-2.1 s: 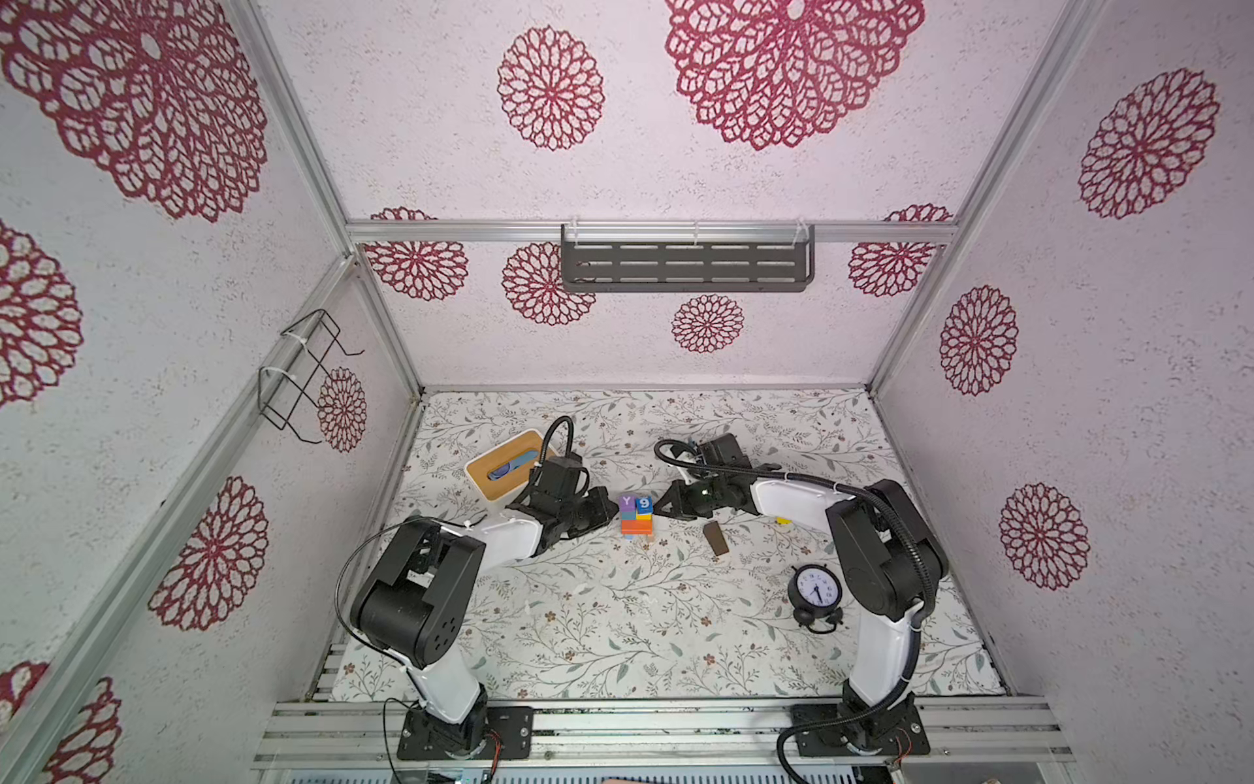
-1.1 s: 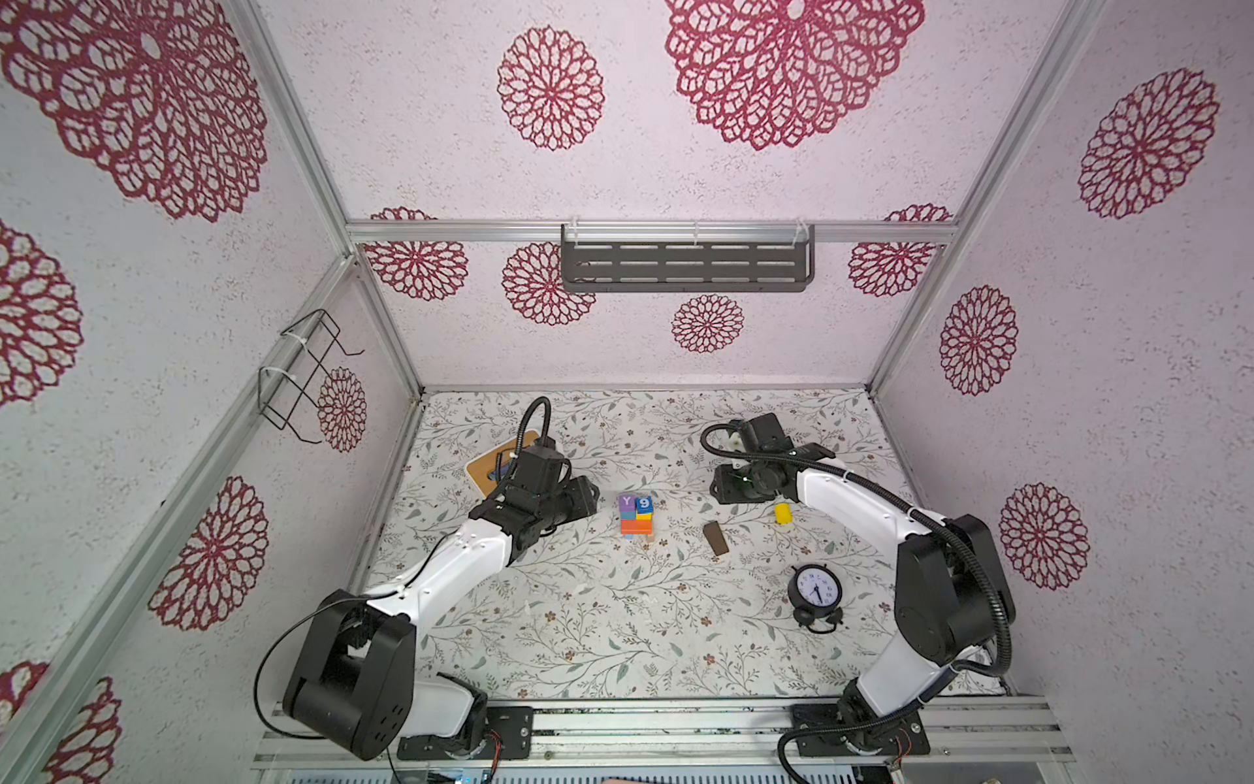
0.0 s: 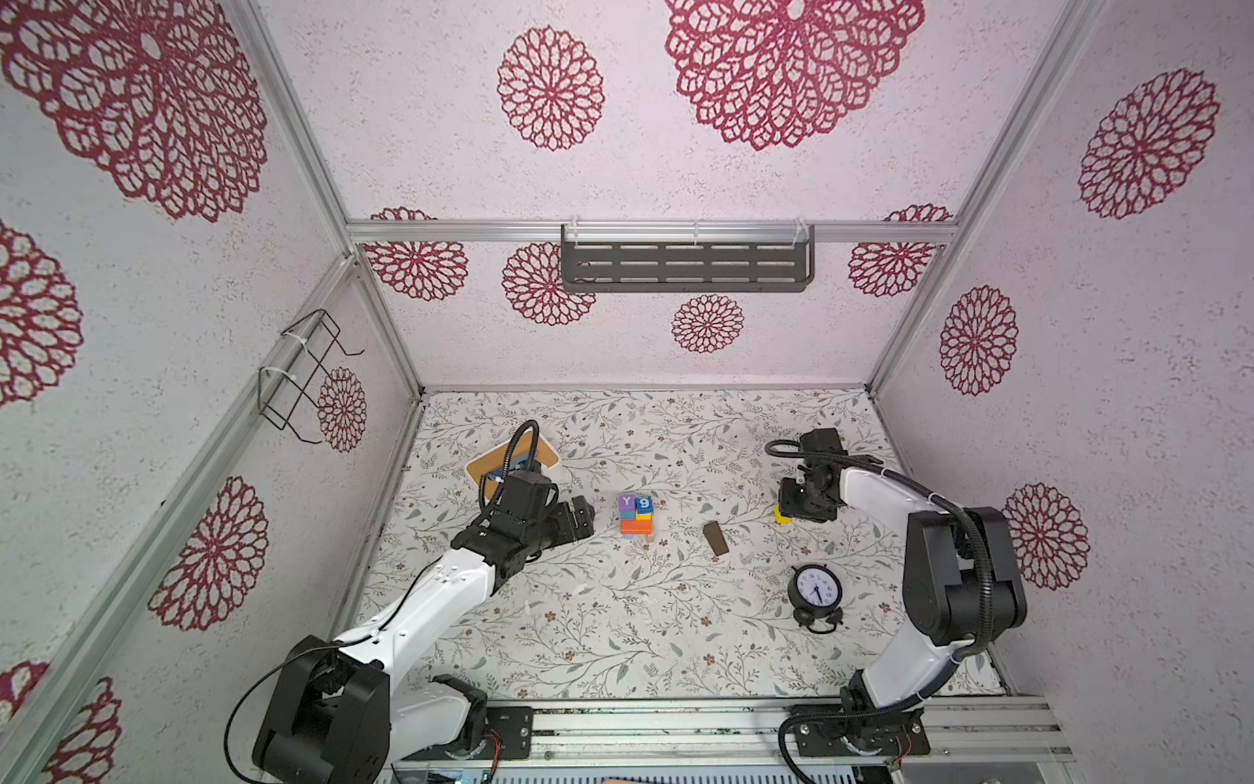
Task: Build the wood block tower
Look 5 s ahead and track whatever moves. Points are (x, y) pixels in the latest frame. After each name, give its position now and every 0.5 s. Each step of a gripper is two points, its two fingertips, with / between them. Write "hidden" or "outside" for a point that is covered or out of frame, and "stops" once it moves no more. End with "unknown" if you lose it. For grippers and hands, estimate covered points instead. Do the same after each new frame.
yellow cylinder block: (782, 515) (782, 515) (763, 501) (707, 484) (672, 474) (662, 472) stops
robot's left gripper: (547, 525)/(592, 512) (549, 527)/(593, 513) (547, 527)/(591, 512) (568, 506)/(590, 497) (596, 471)/(623, 461) (628, 467)/(649, 460) (645, 465)/(663, 459) (648, 468)/(664, 463) stops
robot's right gripper: (781, 509)/(799, 512) (776, 513)/(790, 516) (762, 506)/(774, 509) (701, 483)/(711, 483) (667, 482)/(675, 477) (658, 474)/(665, 467) stops

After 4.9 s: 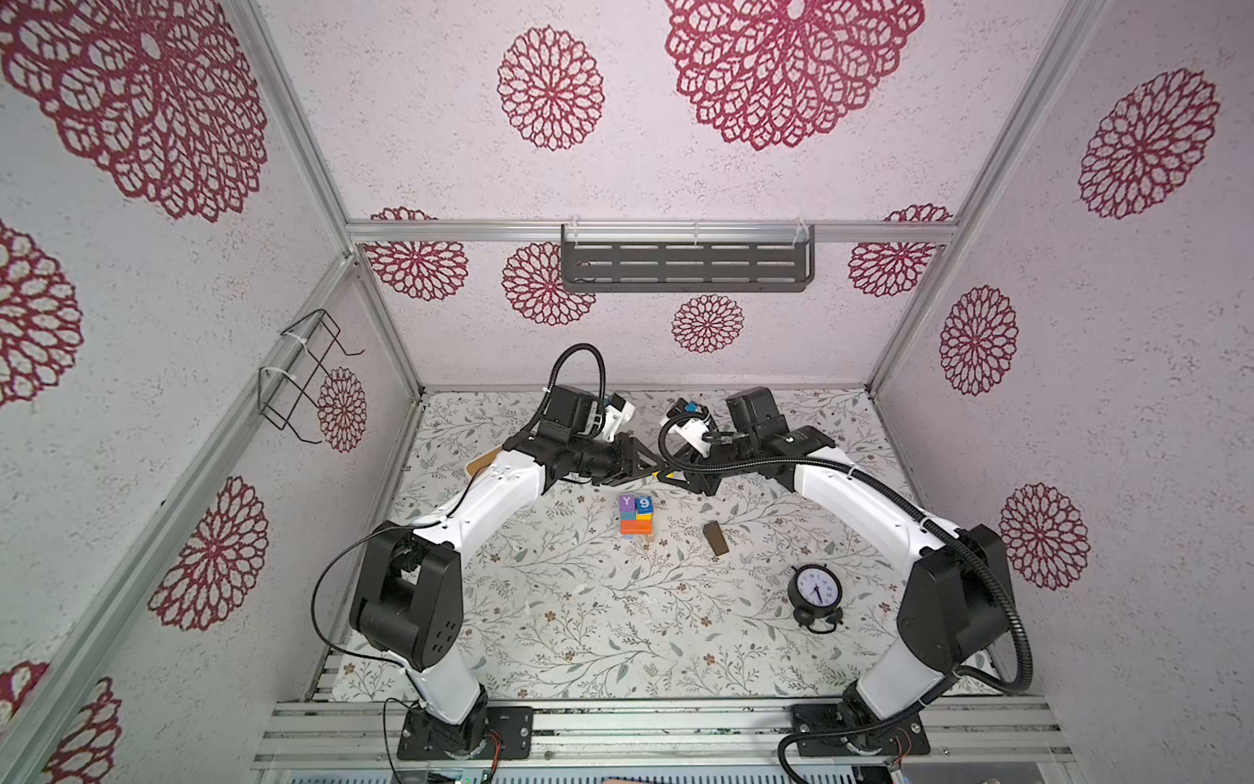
yellow cylinder block: (662, 472) (656, 474) (629, 477) hidden hidden hidden hidden hidden hidden hidden hidden
robot's left gripper: (654, 471)/(664, 467) (648, 472)/(659, 467) (619, 468)/(633, 465) (627, 479)/(644, 480) (625, 488)/(641, 490) stops
robot's right gripper: (659, 478)/(665, 467) (656, 483)/(668, 463) (668, 488)/(686, 470) (697, 484)/(722, 476) (721, 490)/(747, 486) stops

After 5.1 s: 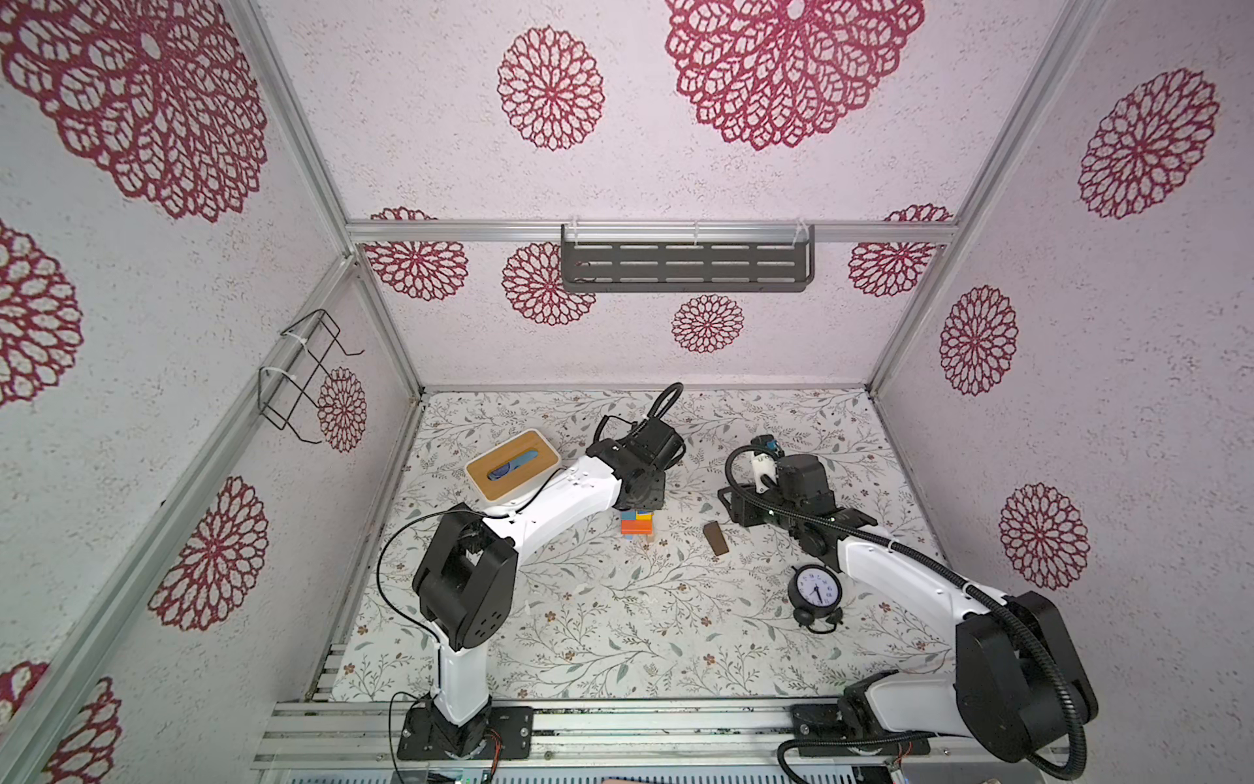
dark brown wood block: (715, 537) (715, 537) (715, 537) (715, 537) (715, 537) (713, 532) (687, 497) (662, 456) (659, 424) (660, 405) (660, 408)
robot's left gripper: (629, 494)/(647, 495) (619, 493)/(656, 496) (598, 481)/(649, 484) (571, 513)/(624, 515) (559, 523)/(612, 520) (558, 520)/(610, 515) (569, 496)/(600, 490) (607, 451)/(627, 448) (620, 393)/(628, 387) (625, 386)/(635, 383) (633, 402)/(645, 399)
robot's right gripper: (719, 494)/(741, 491) (720, 494)/(742, 491) (721, 518)/(746, 516) (704, 528)/(729, 524) (704, 538)/(721, 534) (705, 533)/(717, 530) (681, 497)/(691, 493) (660, 452)/(665, 448) (659, 418)/(660, 416) (663, 397)/(660, 398) (663, 399)/(660, 400)

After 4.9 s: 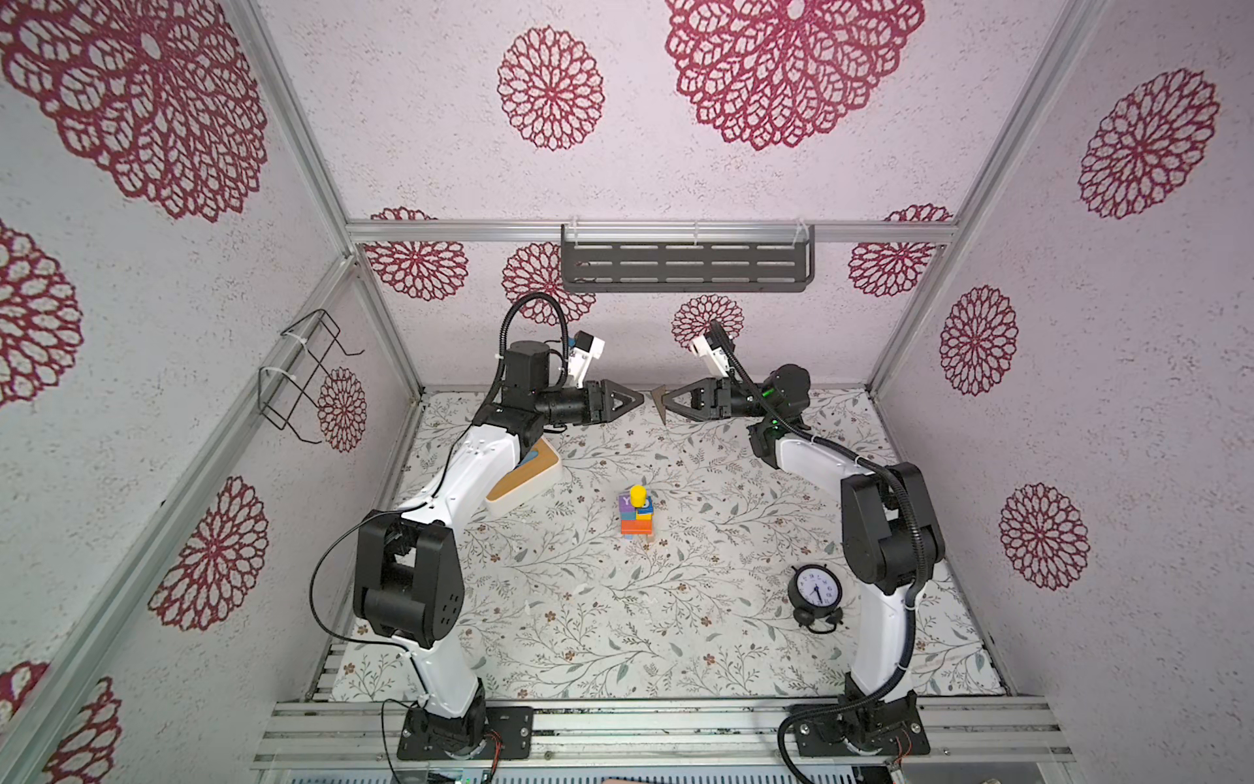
dark brown wood block: (660, 408) (660, 408) (661, 408) (662, 407) (662, 406) (662, 406) (662, 406) (662, 409) (656, 411) (647, 433) (637, 463)
robot's left gripper: (632, 402)/(643, 399) (638, 398)/(648, 397) (652, 402)/(661, 401) (654, 399)/(661, 398) (655, 396)/(664, 395) (657, 395)/(665, 393) (660, 392)/(667, 391) (659, 394)/(666, 393) (654, 397)/(663, 397) (631, 408)/(644, 408) (634, 444)/(650, 449)
robot's right gripper: (664, 399)/(660, 400) (663, 400)/(660, 402) (664, 399)/(661, 401) (664, 399)/(661, 401) (665, 398)/(662, 400) (666, 398)/(662, 400) (665, 399)/(662, 401) (666, 399)/(661, 402) (675, 390)/(678, 395) (703, 418)/(717, 425) (727, 454)/(746, 460)

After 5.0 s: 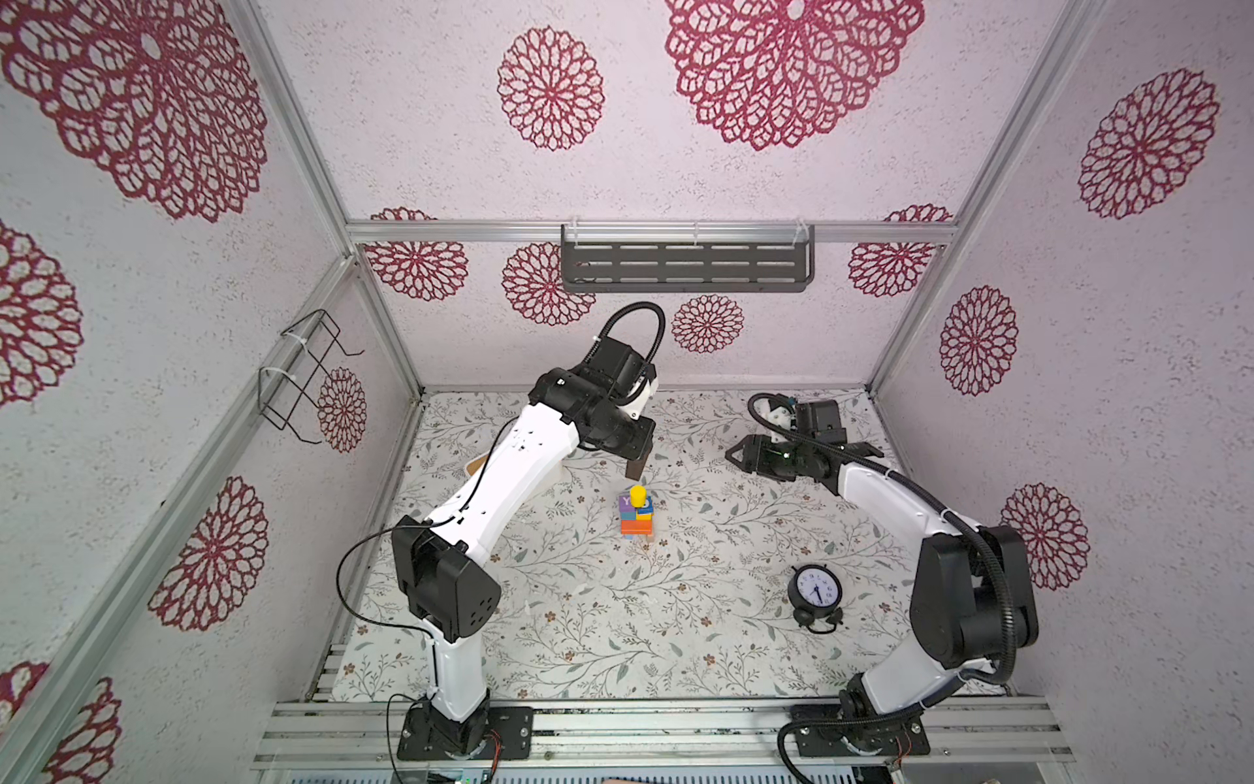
dark brown wood block: (637, 463) (634, 486) stops
robot's left gripper: (634, 444)/(650, 449) (633, 468)/(649, 475) (635, 471)/(651, 477) (633, 477)/(649, 483) (633, 476)/(649, 482) (635, 476)/(651, 481) (633, 477)/(649, 483) (633, 478)/(649, 483) (627, 473)/(656, 483) (613, 437)/(657, 449) (491, 426)/(553, 418)
robot's right gripper: (727, 454)/(746, 460) (734, 481)/(753, 486) (737, 485)/(758, 489) (740, 485)/(761, 488) (740, 484)/(761, 487) (740, 484)/(761, 487) (740, 484)/(761, 487) (740, 483)/(761, 487) (740, 483)/(761, 486) (745, 480)/(767, 483) (770, 473)/(815, 480)

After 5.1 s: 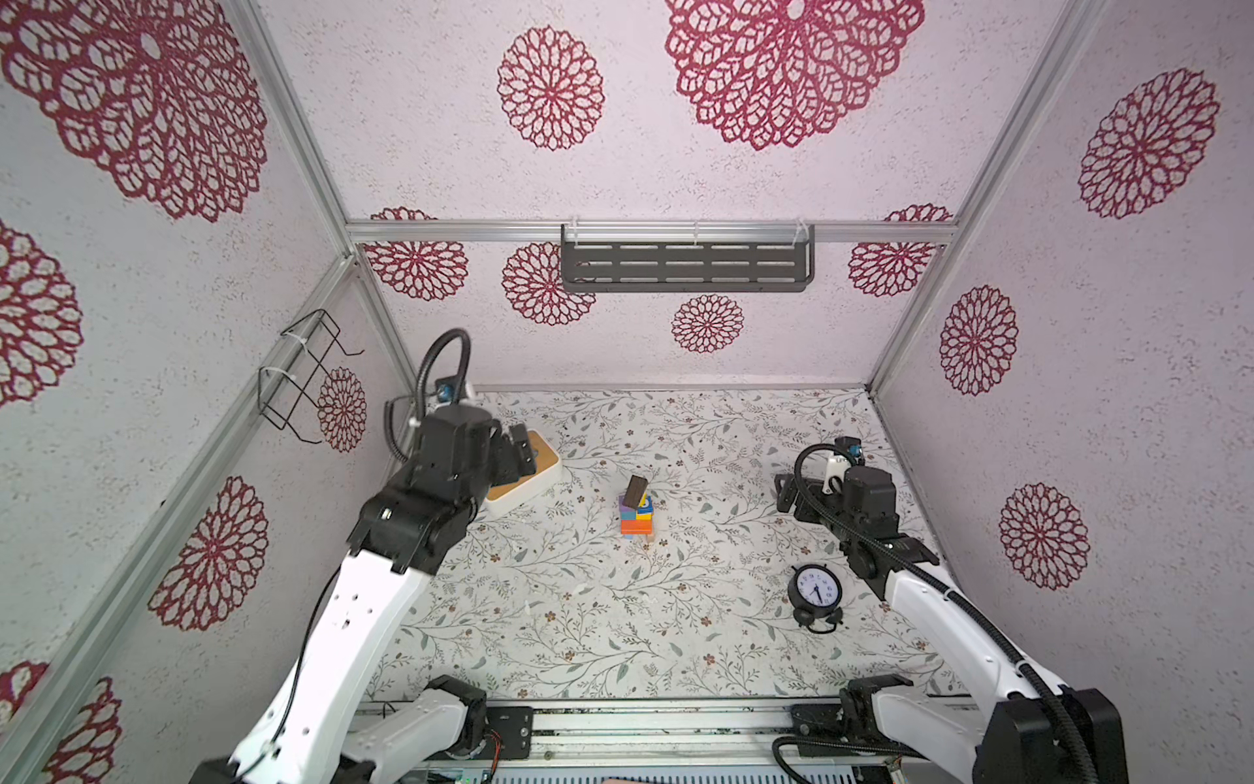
robot's left gripper: (464, 446)/(525, 433) (389, 524)/(449, 493) (386, 535)/(439, 503) (407, 527)/(455, 499) (415, 517)/(465, 492) (419, 500)/(471, 481) (428, 511)/(478, 495) (424, 485)/(474, 471) stops
robot's right gripper: (777, 478)/(823, 486) (809, 513)/(861, 525) (825, 508)/(880, 522) (823, 515)/(876, 528) (811, 504)/(864, 511) (809, 504)/(862, 510) stops

